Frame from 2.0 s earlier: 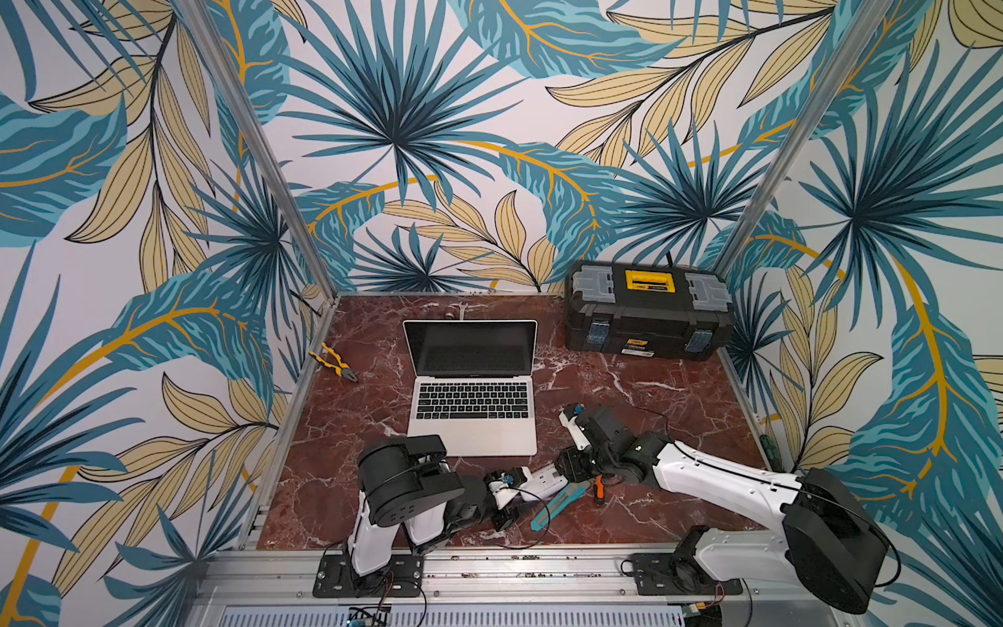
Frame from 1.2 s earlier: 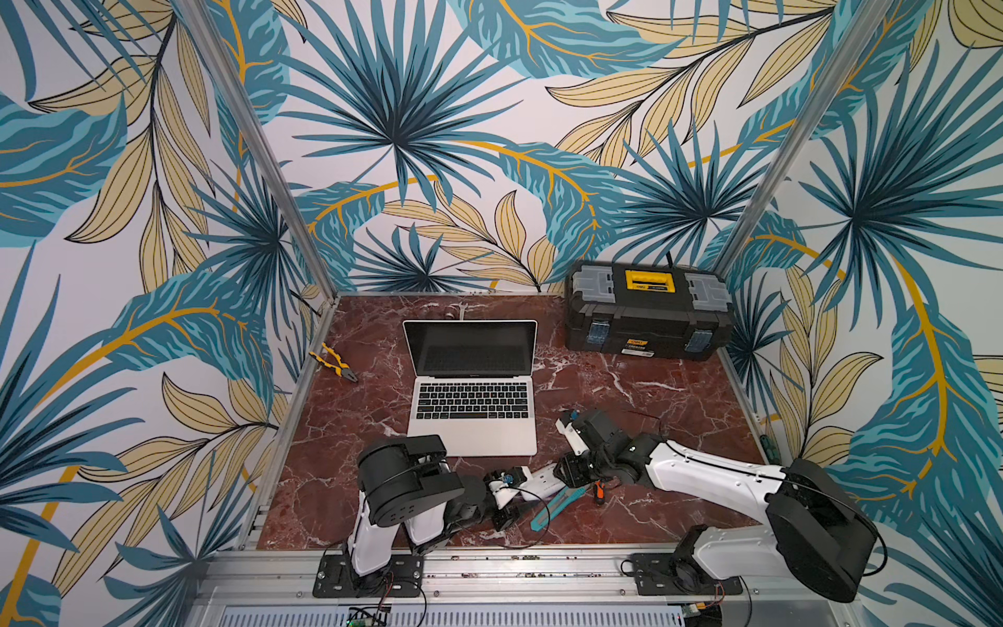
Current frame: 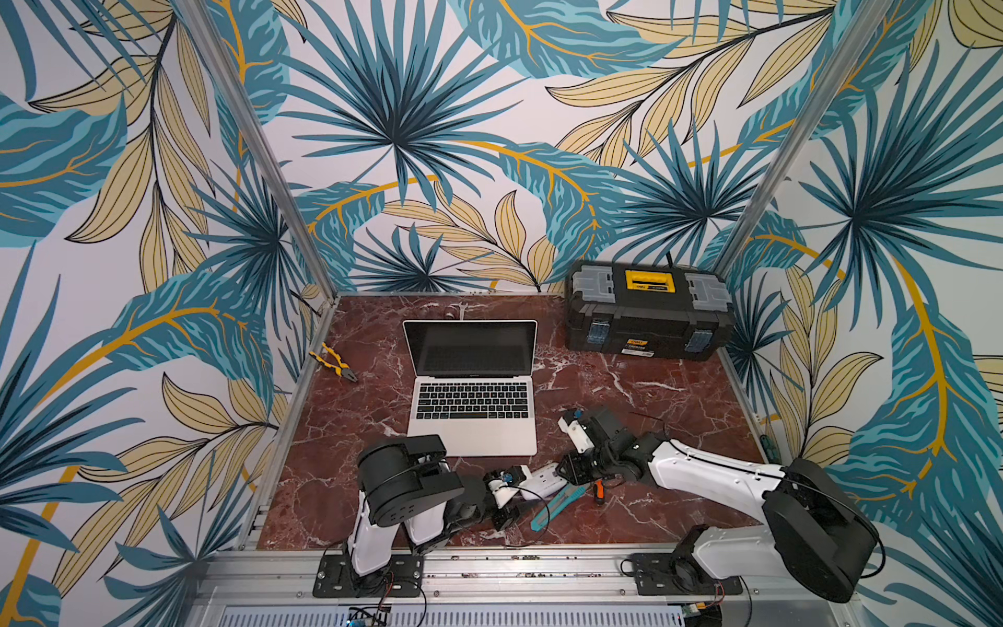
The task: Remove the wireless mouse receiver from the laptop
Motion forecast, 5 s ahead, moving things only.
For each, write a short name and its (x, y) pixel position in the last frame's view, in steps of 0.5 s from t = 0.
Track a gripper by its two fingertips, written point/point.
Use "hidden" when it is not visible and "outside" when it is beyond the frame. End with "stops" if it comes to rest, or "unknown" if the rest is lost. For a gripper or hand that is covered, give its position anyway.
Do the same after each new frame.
robot's left gripper: (526, 479)/(537, 501) (526, 478)/(537, 500) (525, 477)/(537, 499) (525, 478)/(536, 500) (522, 472)/(534, 493) (523, 462)/(536, 484) (515, 465)/(528, 487) (514, 470)/(527, 491) (518, 466)/(531, 487) stops
robot's right gripper: (558, 472)/(566, 469) (558, 471)/(565, 469) (557, 469)/(563, 467) (553, 463)/(567, 458) (558, 439)/(574, 429) (562, 438)/(575, 413) (572, 478)/(576, 439) (563, 487)/(561, 449) (552, 492)/(548, 458) (544, 475)/(543, 457) (543, 471)/(543, 457)

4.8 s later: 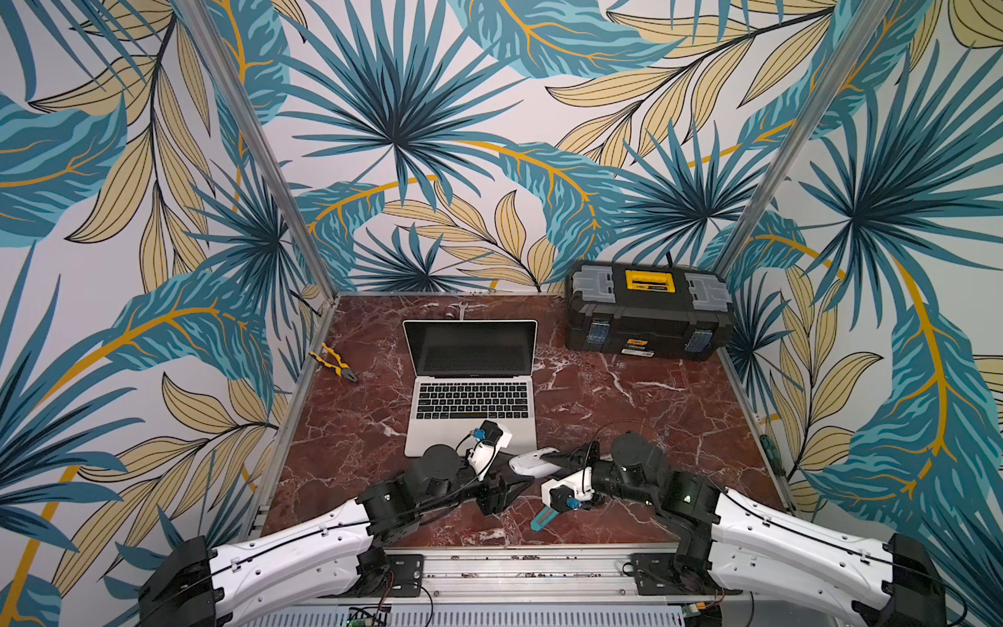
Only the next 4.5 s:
silver wireless mouse: (538, 464) (536, 461) (542, 443) (556, 432) (565, 435) stops
robot's left gripper: (519, 462)/(533, 480) (512, 453)/(531, 481) (477, 434)/(505, 455) (459, 436)/(492, 449) (456, 437)/(489, 450) (453, 438)/(488, 452) (425, 421)/(464, 428) (364, 407)/(405, 400) (376, 391)/(413, 390) (382, 370)/(420, 373)
robot's right gripper: (544, 472)/(543, 458) (542, 471)/(542, 458) (545, 450)/(550, 439) (561, 428)/(567, 427) (564, 436)/(570, 438) (570, 433)/(583, 439) (607, 383)/(627, 390) (650, 378)/(683, 385) (664, 388)/(698, 396) (664, 368)/(704, 375)

